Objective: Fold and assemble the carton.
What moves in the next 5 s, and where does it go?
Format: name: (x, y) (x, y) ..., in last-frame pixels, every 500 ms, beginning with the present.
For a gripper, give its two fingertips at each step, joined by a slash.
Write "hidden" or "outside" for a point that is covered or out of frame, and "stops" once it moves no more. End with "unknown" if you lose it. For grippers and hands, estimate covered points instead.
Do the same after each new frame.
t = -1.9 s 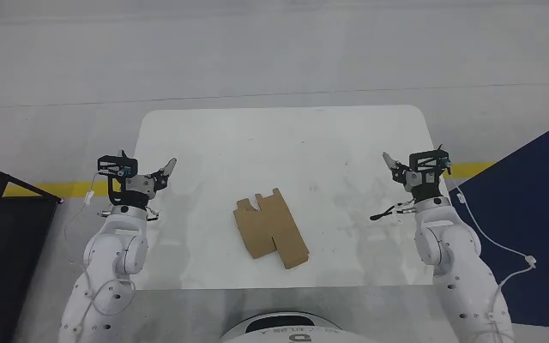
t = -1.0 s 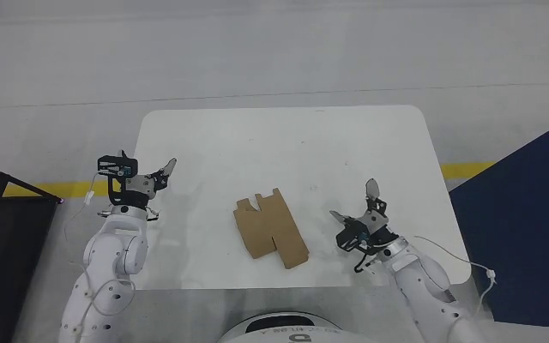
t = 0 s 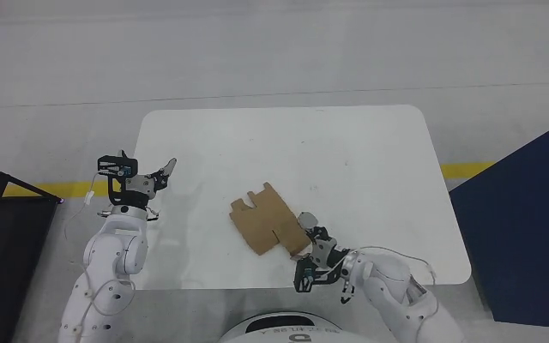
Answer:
brown cardboard carton: (269, 220) (269, 218) (270, 216) (272, 211) (274, 206) (303, 171) (334, 141) (322, 124) (285, 147) (294, 152) (297, 153)
robot's right gripper: (292, 258)/(300, 213) (302, 247)/(317, 209) (297, 233)/(306, 206) (296, 220)/(303, 198) (296, 194)/(296, 194) (332, 172)/(332, 172) (357, 146)/(357, 146) (373, 111)/(373, 111) (308, 124)/(309, 123) (298, 134)/(298, 134) (289, 137)/(289, 137)

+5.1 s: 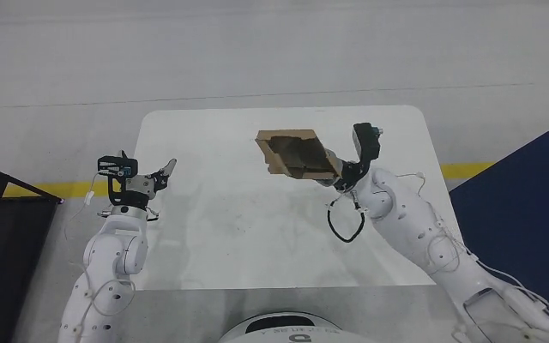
brown cardboard carton: (296, 154) (306, 105) (300, 107) (308, 98) (299, 107) (284, 121) (269, 134) (256, 144) (254, 147) stops
robot's left gripper: (121, 153)/(178, 161) (121, 153)/(178, 161) (121, 153)/(178, 161) (121, 153)/(178, 161) (152, 149)/(203, 163) (223, 154)/(236, 181) (233, 154)/(233, 157) (231, 149)/(208, 140) (221, 131)/(209, 126) (217, 128)/(217, 128) (212, 129)/(213, 129)
robot's right gripper: (284, 145)/(284, 145) (284, 133)/(283, 133) (296, 126)/(296, 126) (295, 129)/(295, 128) (289, 135)/(289, 135) (268, 160)/(268, 160) (263, 172)/(263, 172) (261, 179)/(261, 179) (260, 181)/(260, 181) (261, 178)/(261, 177) (301, 170)/(306, 133)

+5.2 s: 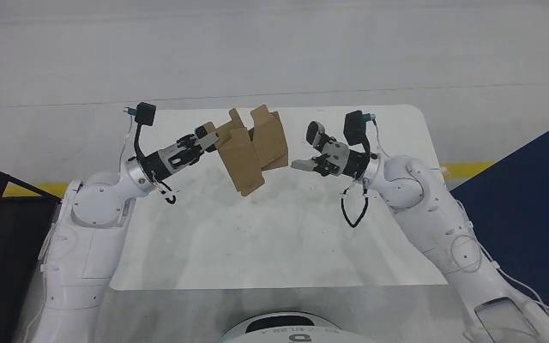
brown cardboard carton: (251, 149) (246, 153) (244, 151) (242, 147) (249, 130) (263, 110) (268, 109) (274, 122) (270, 128) (267, 135) (264, 139)
robot's left gripper: (219, 134)/(219, 134) (223, 133)/(223, 134) (217, 128)/(217, 128) (228, 127)/(228, 127) (216, 105)/(216, 105) (229, 90)/(230, 90) (231, 93)/(231, 93) (241, 108)/(241, 108) (239, 116)/(239, 117) (188, 116)/(195, 122) (222, 135)/(247, 159)
robot's right gripper: (292, 166)/(305, 127) (259, 198)/(268, 150) (260, 198)/(266, 148) (249, 207)/(251, 159) (299, 165)/(292, 127) (290, 140)/(281, 131) (306, 129)/(289, 125) (308, 127)/(291, 125) (297, 127)/(284, 125) (282, 137)/(282, 137) (273, 139)/(272, 139)

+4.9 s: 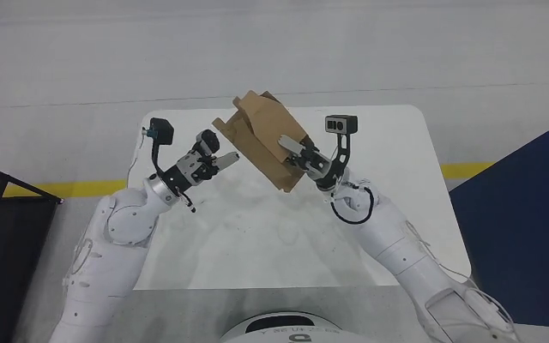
brown cardboard carton: (264, 140) (265, 138) (271, 147) (285, 153) (283, 152) (281, 152) (278, 153) stops
robot's left gripper: (215, 135)/(239, 158) (225, 129)/(254, 152) (203, 127)/(229, 145) (190, 132)/(209, 149) (204, 122)/(236, 137) (205, 114)/(251, 127) (206, 113)/(257, 129) (209, 113)/(261, 129) (214, 115)/(266, 139) (177, 111)/(227, 130) (186, 113)/(234, 128)
robot's right gripper: (278, 137)/(277, 137) (275, 144)/(274, 144) (284, 138)/(283, 138) (306, 133)/(306, 134) (300, 130)/(300, 130) (291, 133)/(291, 133) (285, 133)/(285, 133) (282, 136)/(281, 136) (281, 135)/(280, 135) (283, 135)/(283, 136) (285, 136)/(285, 137)

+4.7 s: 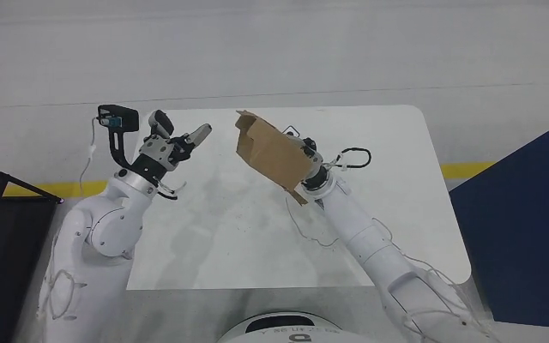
brown cardboard carton: (274, 155) (278, 156) (274, 161) (283, 160) (291, 160) (296, 165) (293, 170) (291, 174) (289, 178) stops
robot's left gripper: (165, 116)/(213, 129) (203, 113)/(250, 134) (206, 113)/(255, 137) (200, 111)/(249, 134) (222, 101)/(275, 142) (230, 100)/(290, 138) (213, 85)/(275, 121) (214, 87)/(273, 123) (221, 100)/(279, 151) (209, 93)/(273, 142) (152, 82)/(226, 121)
robot's right gripper: (283, 134)/(283, 134) (288, 134)/(288, 135) (279, 139)/(279, 140) (297, 134)/(297, 134) (298, 138)/(298, 138) (305, 144)/(305, 144) (290, 155)/(290, 156) (296, 156)/(295, 156) (297, 158)/(296, 159) (301, 156)/(301, 157) (288, 160)/(288, 161)

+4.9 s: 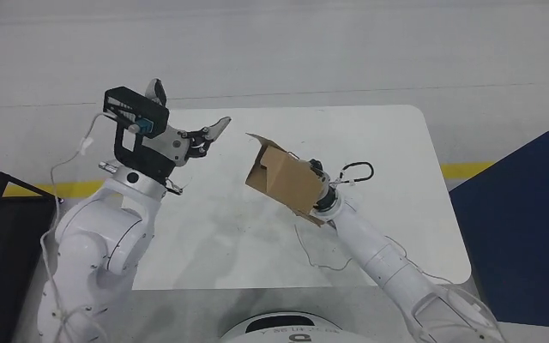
brown cardboard carton: (286, 179) (283, 181) (280, 182) (277, 177) (275, 175) (274, 186) (282, 182) (287, 176) stops
robot's left gripper: (158, 83)/(233, 122) (187, 95)/(249, 137) (189, 92)/(251, 133) (194, 100)/(252, 145) (201, 99)/(257, 145) (178, 84)/(236, 132) (219, 105)/(266, 153) (203, 105)/(249, 142) (218, 120)/(258, 162) (227, 116)/(263, 160) (236, 112)/(271, 155)
robot's right gripper: (291, 158)/(291, 158) (285, 163)/(284, 164) (285, 159)/(285, 159) (281, 154)/(280, 154) (280, 153)/(280, 154) (272, 165)/(272, 166) (277, 159)/(277, 160) (290, 146)/(290, 147) (284, 148)/(284, 149) (290, 150)/(290, 151) (290, 153)/(289, 154)

